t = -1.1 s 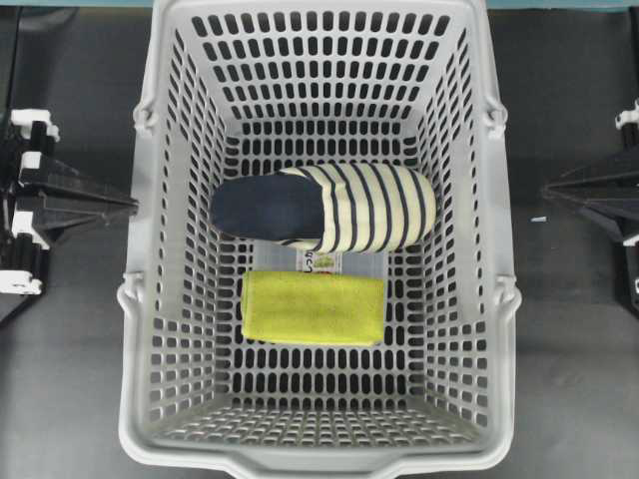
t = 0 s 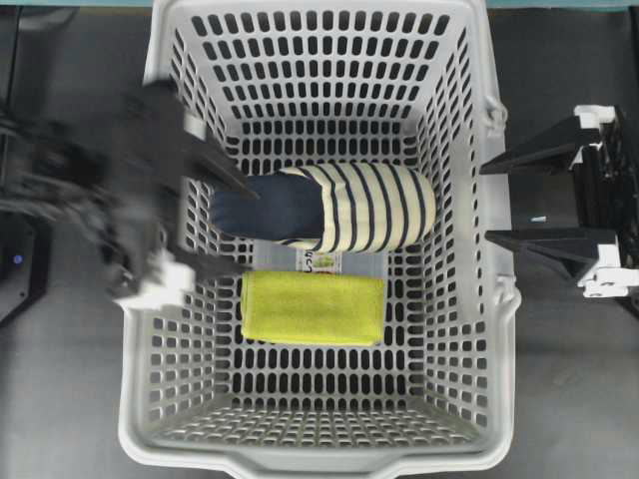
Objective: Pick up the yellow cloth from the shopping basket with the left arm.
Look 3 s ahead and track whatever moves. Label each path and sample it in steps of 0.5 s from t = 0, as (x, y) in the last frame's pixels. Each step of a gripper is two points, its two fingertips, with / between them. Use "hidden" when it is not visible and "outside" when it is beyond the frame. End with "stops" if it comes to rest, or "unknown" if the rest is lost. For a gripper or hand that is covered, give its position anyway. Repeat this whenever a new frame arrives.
yellow cloth: (313, 307) (313, 307) (313, 307) (314, 303) (318, 291) (319, 278) (321, 265)
robot's left gripper: (277, 185)/(267, 274) (338, 259)/(328, 333) (337, 283)/(326, 351) (320, 305)/(317, 324) (356, 275)/(353, 296) (344, 250)/(342, 271) (343, 250)/(341, 271)
robot's right gripper: (507, 269)/(502, 186) (551, 259)/(543, 171) (579, 247)/(572, 160) (584, 242)/(578, 154) (588, 243)/(581, 156) stops

